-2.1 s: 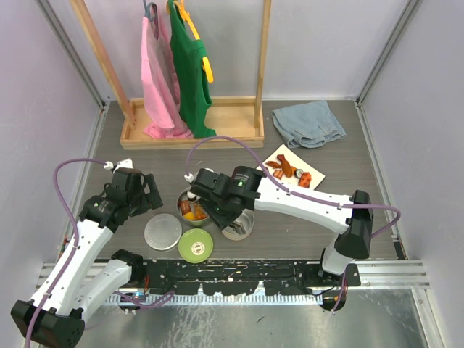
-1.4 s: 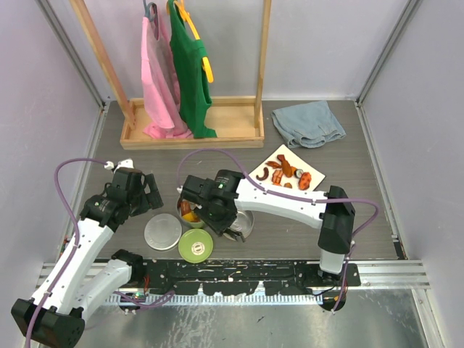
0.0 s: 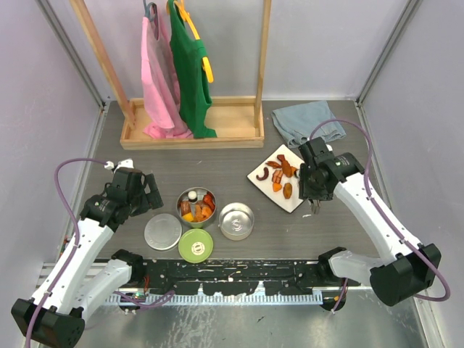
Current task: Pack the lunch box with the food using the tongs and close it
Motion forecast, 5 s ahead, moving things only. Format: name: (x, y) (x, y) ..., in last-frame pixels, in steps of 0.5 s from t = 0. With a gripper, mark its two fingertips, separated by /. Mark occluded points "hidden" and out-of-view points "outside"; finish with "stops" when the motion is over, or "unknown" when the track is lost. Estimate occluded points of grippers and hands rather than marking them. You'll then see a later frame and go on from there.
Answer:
metal tongs: (310, 191) (308, 192) (309, 192) (309, 189) (307, 183) (283, 182) (242, 194) (218, 201) (214, 206) (211, 215) (216, 217)
orange grilled chicken wing: hidden hidden hidden (301, 173) (299, 169) (263, 167) (218, 185) (196, 201) (194, 205) (197, 205) (198, 206)
robot's right gripper: (305, 198)/(318, 199) (304, 201)/(319, 202) (304, 202)/(314, 203) (308, 196)/(318, 197) (303, 190)/(312, 192) (287, 188)/(295, 189) (231, 205)/(239, 203) (216, 212)/(223, 209) (217, 221)/(223, 218) (214, 224)/(223, 218) (221, 226)/(230, 221)

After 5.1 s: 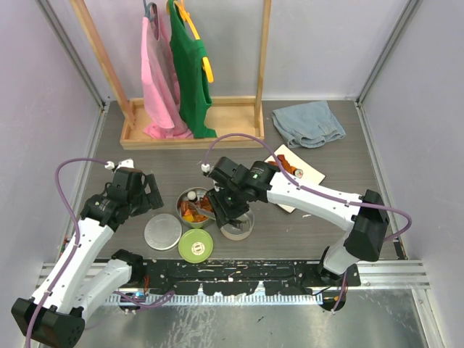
metal tongs: (218, 217) (209, 220) (224, 217) (232, 213) (232, 211) (225, 209) (221, 206) (220, 202) (216, 203) (219, 196) (269, 178)
orange grilled chicken wing: (198, 206) (195, 207) (201, 198) (201, 197) (200, 198) (197, 198) (195, 198) stops
robot's right gripper: (219, 226)/(229, 220) (211, 229)/(221, 222) (223, 224)/(231, 219) (232, 223)/(240, 218) (237, 209)/(246, 205) (222, 214)/(233, 210) (221, 218)/(227, 215) (223, 213)/(229, 210) (218, 211)/(224, 209) (222, 206)/(233, 202) (264, 184)/(276, 182)

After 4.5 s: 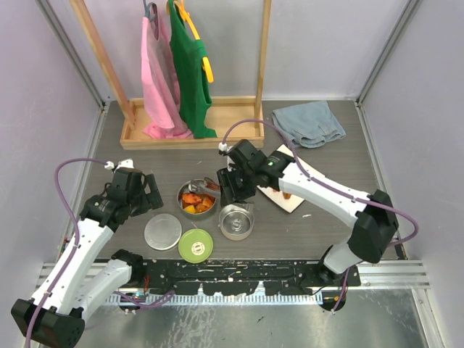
metal tongs: (220, 195) (274, 176) (291, 182) (293, 181) (293, 179) (293, 180) (287, 184) (277, 193) (268, 211) (259, 224) (255, 225)
brown fried chicken piece: hidden hidden (286, 169) (286, 169) (285, 171) (280, 169) (268, 173) (250, 182) (240, 205) (232, 223) (229, 226)
robot's right gripper: (223, 204)/(234, 200) (269, 184)/(282, 183) (294, 191)/(307, 190) (292, 189)/(305, 187) (293, 187)/(300, 186) (293, 188)/(300, 187) (286, 192)/(293, 192) (274, 202)/(281, 202) (262, 228)/(268, 226) (260, 234)/(266, 231) (256, 237)/(262, 235)

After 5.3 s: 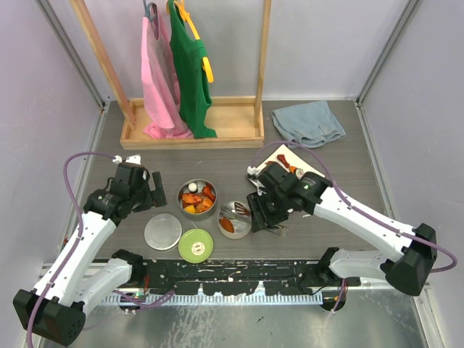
metal tongs: (253, 220) (276, 199) (286, 188) (287, 188) (294, 190) (296, 190) (288, 186) (281, 183) (282, 181) (269, 191) (263, 210)
dark curved octopus tentacle: hidden (263, 175) (263, 175) (263, 175) (263, 175) (263, 175) (263, 175) (263, 175) (264, 174) (243, 183) (238, 207)
robot's right gripper: (253, 230)/(265, 225) (277, 198)/(291, 196) (283, 199)/(296, 197) (291, 198)/(300, 197) (295, 198)/(305, 197) (293, 198)/(303, 198) (288, 196)/(301, 196) (276, 190)/(286, 190) (278, 190)/(285, 190) (270, 196)/(276, 194) (264, 220)/(270, 216)

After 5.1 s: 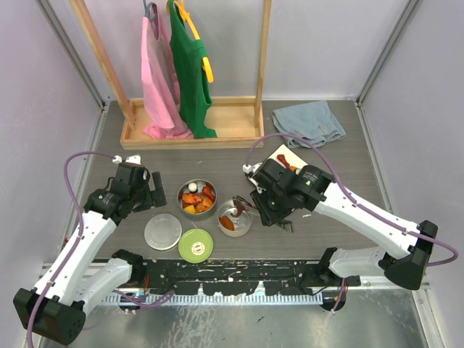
metal tongs: (262, 214) (264, 210) (272, 198) (299, 179) (294, 176) (293, 174) (292, 173) (291, 174) (289, 176) (274, 175) (249, 192)
dark curved octopus tentacle: (238, 211) (239, 218) (239, 222) stops
red-brown drumstick: (283, 160) (283, 160) (283, 160) (283, 160) (283, 160) (283, 160) (283, 160) (280, 163) (275, 165) (251, 161) (220, 188)
robot's right gripper: (264, 223)/(270, 219) (265, 225)/(274, 219) (271, 206)/(283, 200) (298, 188)/(312, 188) (290, 183)/(302, 182) (291, 179)/(302, 178) (290, 180)/(298, 179) (291, 178)/(299, 177) (286, 184)/(294, 184) (271, 183)/(278, 183) (249, 204)/(256, 201)

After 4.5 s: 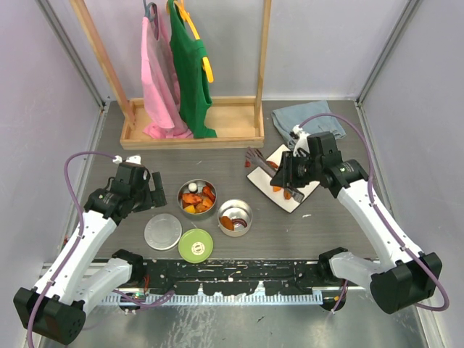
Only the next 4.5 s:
metal tongs: (274, 175) (248, 193) (255, 212) (257, 215) (257, 216) (256, 215) (257, 213) (261, 210) (267, 205) (286, 192)
red-brown drumstick: (250, 161) (219, 188) (231, 209) (233, 211) (233, 211) (230, 213) (231, 214) (234, 214) stops
robot's right gripper: (271, 183)/(278, 183) (250, 204)/(256, 201) (257, 222)/(264, 218) (259, 225)/(266, 221) (258, 226)/(265, 221) (257, 225)/(266, 218) (256, 230)/(265, 224) (265, 222)/(273, 216) (268, 212)/(276, 207) (299, 193)/(312, 193)

